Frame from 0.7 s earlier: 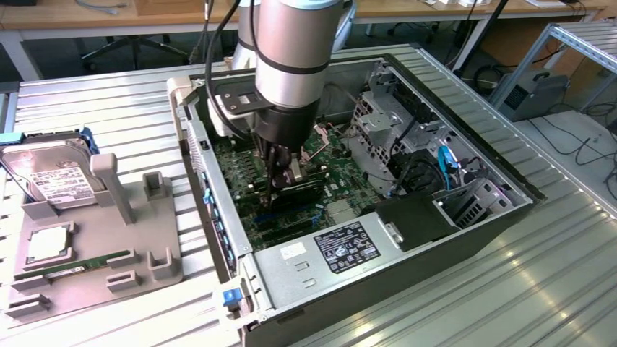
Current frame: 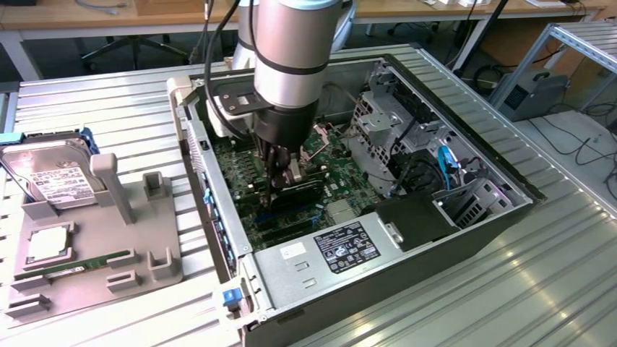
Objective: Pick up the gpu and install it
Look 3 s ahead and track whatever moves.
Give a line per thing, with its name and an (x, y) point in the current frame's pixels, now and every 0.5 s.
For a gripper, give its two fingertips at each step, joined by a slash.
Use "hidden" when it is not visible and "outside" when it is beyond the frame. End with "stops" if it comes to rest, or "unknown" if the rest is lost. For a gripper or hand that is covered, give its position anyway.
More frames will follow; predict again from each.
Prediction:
gripper: (273, 192)/(273, 192) (272, 192)/(273, 192) (272, 192)/(272, 192) (273, 189)/(273, 190) (277, 188)/(277, 188) (284, 186)/(284, 186) (288, 183)/(288, 184)

